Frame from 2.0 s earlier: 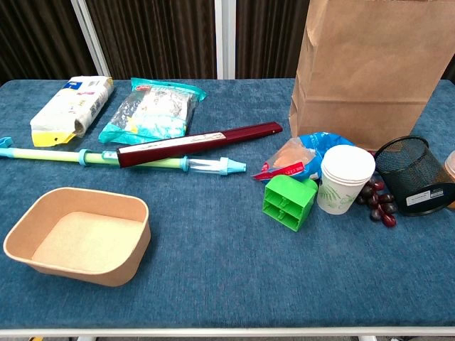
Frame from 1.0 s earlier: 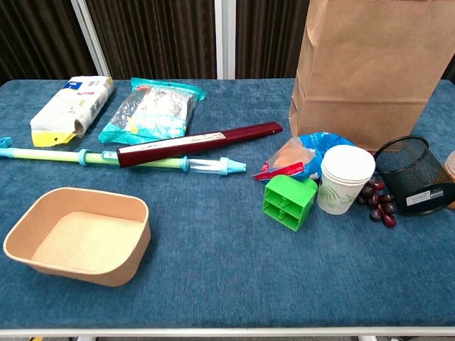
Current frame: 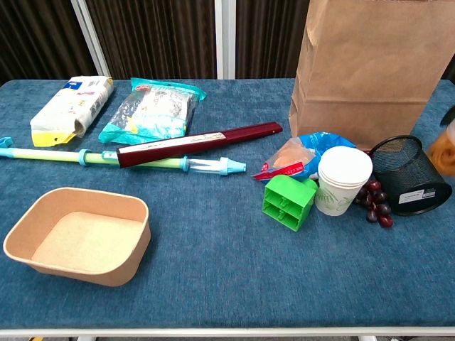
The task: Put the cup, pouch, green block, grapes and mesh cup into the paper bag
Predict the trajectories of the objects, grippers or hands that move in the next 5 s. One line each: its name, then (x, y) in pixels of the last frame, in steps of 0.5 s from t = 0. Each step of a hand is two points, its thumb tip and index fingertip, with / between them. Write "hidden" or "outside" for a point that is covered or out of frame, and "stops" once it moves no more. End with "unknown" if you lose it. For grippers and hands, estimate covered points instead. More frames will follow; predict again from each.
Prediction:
clear jar with orange contents: (444, 151) (453, 43) hidden hidden hidden hidden hidden hidden hidden hidden hidden
white paper cup: (342, 180) (343, 180) (343, 180) (343, 180) (343, 180) (343, 180) (343, 180) (343, 180) (343, 138) (343, 32) hidden
silver robot hand with black fingers: (454, 160)/(440, 125) outside outside outside outside (434, 77)/(385, 22) (381, 188)/(305, 114) (361, 195)/(305, 144) (354, 197)/(309, 161) outside outside

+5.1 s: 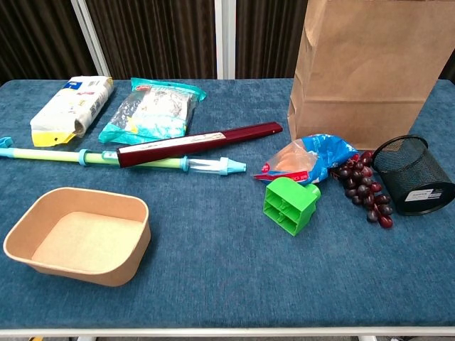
blue and red plastic pouch: (308, 159) (308, 159) (308, 159) (308, 159) (308, 159) (310, 156) (321, 92) (333, 4) hidden hidden hidden
silver robot hand with black fingers: outside outside outside (372, 70)/(311, 20) (343, 165)/(278, 100) (325, 175)/(276, 134) (322, 163)/(287, 139) outside outside outside outside

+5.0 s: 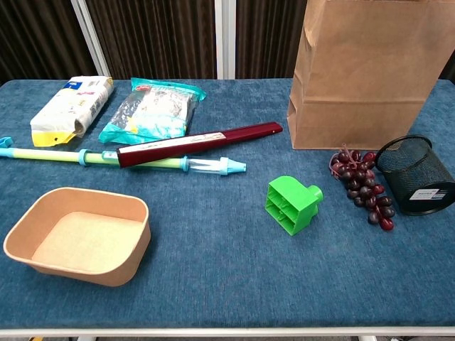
green toy block: (293, 204) (293, 204) (293, 204) (293, 204) (284, 175) hidden hidden (387, 1) hidden hidden hidden
silver robot hand with black fingers: outside (361, 125)/(280, 18) (348, 217)/(264, 151) (321, 227)/(252, 171) (298, 190)/(259, 156) outside outside outside outside (397, 10)/(334, 0) (386, 133)/(320, 85)

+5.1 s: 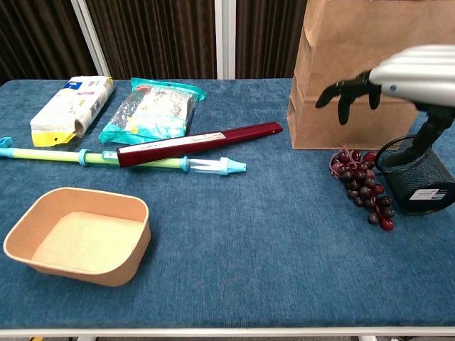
bunch of dark red grapes: (363, 185) (363, 185) (361, 187) (359, 182) (344, 142) hidden hidden hidden hidden hidden hidden
black mesh cup: (416, 175) (416, 175) (417, 178) (426, 183) stops
silver robot hand with black fingers: (383, 163)/(316, 106) (378, 202)/(319, 146) (376, 205)/(325, 158) (371, 194)/(339, 172) (359, 152)/(325, 132) outside outside outside outside (417, 24)/(377, 0) (440, 91)/(393, 49)

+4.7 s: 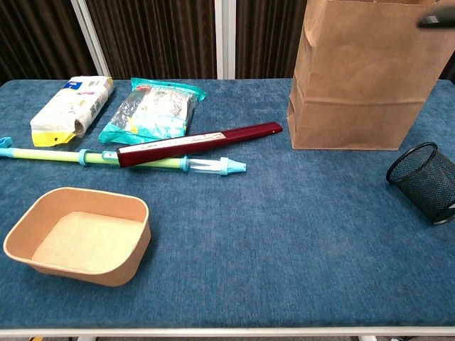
black mesh cup: (427, 183) (427, 183) (426, 184) (424, 184) (428, 185) (433, 194) (440, 199) (431, 178) (424, 160) hidden hidden
silver robot hand with black fingers: (417, 24)/(377, 0) (454, 135)/(405, 82) (452, 157)/(401, 113) (448, 170)/(398, 135) (450, 169)/(402, 134) (454, 172)/(414, 142) (454, 180)/(437, 171) (454, 170)/(447, 155) (452, 154)/(442, 138) outside outside

